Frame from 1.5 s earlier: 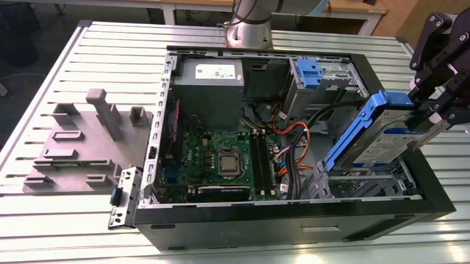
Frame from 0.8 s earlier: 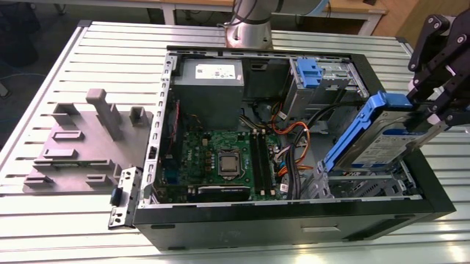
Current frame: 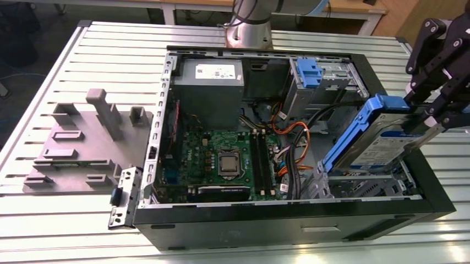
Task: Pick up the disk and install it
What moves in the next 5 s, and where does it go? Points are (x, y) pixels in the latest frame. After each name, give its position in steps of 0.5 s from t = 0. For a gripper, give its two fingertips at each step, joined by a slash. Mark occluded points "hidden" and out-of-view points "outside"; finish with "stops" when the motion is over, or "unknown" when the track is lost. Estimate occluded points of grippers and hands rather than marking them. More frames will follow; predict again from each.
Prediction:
hard drive in blue caddy: (381, 139) (379, 141) (377, 143) (374, 146) (371, 150) (368, 153) (365, 157) (362, 160) (360, 162) (357, 165) (355, 168)
gripper: (407, 110)/(417, 126) (405, 112)/(414, 128) (402, 115)/(412, 130) (399, 119)/(408, 135) (395, 124)/(404, 139) (391, 128)/(400, 144) (388, 133)/(396, 148) (384, 137)/(392, 152) (381, 140)/(389, 155) (378, 144)/(385, 159) (375, 148)/(382, 162)

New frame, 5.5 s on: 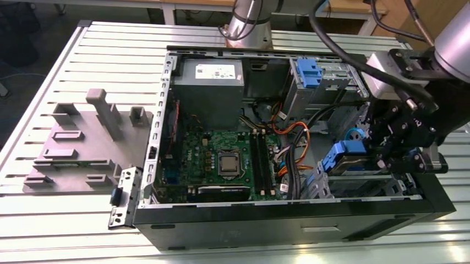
hard drive in blue caddy: (352, 171) (351, 172) (348, 176) (343, 183) stops

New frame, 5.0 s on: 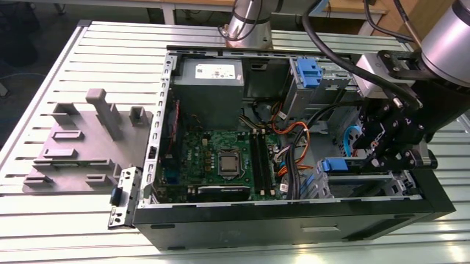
gripper: (366, 148)/(374, 166) (367, 146)/(375, 164) (371, 141)/(379, 159) (374, 137)/(383, 155) (375, 135)/(384, 154) (375, 135)/(384, 153) (375, 135)/(384, 153) (375, 135)/(384, 153) (374, 133)/(383, 152) (373, 131)/(382, 149) (375, 130)/(384, 148)

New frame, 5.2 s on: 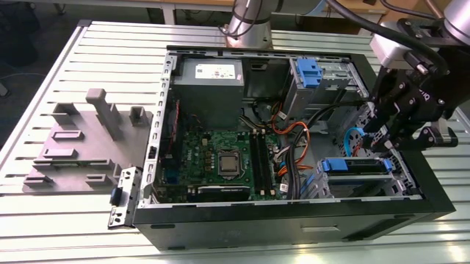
gripper: (376, 131)/(385, 148) (374, 134)/(382, 151) (372, 136)/(380, 154) (372, 136)/(380, 154) (373, 140)/(378, 150) (375, 143)/(377, 147) (375, 144)/(377, 147) (376, 148)/(378, 152) (375, 151)/(377, 155) (373, 150)/(374, 154) (371, 153)/(372, 156)

